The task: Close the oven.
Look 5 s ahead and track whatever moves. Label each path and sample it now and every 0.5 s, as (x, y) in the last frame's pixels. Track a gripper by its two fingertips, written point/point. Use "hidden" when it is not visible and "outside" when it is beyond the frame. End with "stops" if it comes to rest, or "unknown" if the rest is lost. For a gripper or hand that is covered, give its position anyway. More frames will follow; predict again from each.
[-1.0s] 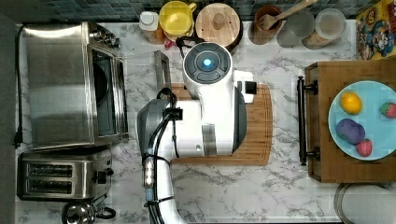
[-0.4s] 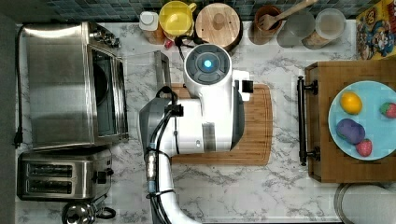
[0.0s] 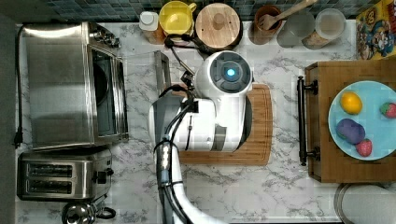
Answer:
glass toaster oven door: (147, 95) (147, 95) (147, 95) (147, 95) (147, 95) (147, 95) (147, 95) (147, 95) (147, 95) (145, 95) (137, 95)
gripper: (203, 93)/(198, 90) (201, 85)/(196, 83) (193, 80)/(188, 79) (192, 87)/(188, 85) (192, 89)/(188, 89) (186, 93)/(182, 92) (178, 98)/(174, 97) (175, 99)/(171, 98) (174, 98)/(171, 97) (173, 98)/(169, 97) (157, 98)/(153, 98)

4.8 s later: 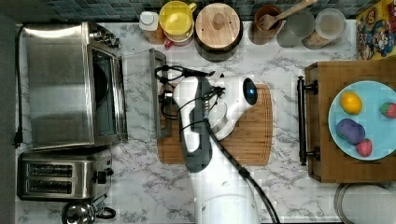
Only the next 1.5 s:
glass toaster oven door: (144, 95) (126, 95) (110, 95) (104, 95)
gripper: (168, 98)/(164, 98) (136, 100)/(130, 100) (104, 108)/(98, 110) (103, 111)/(97, 112)

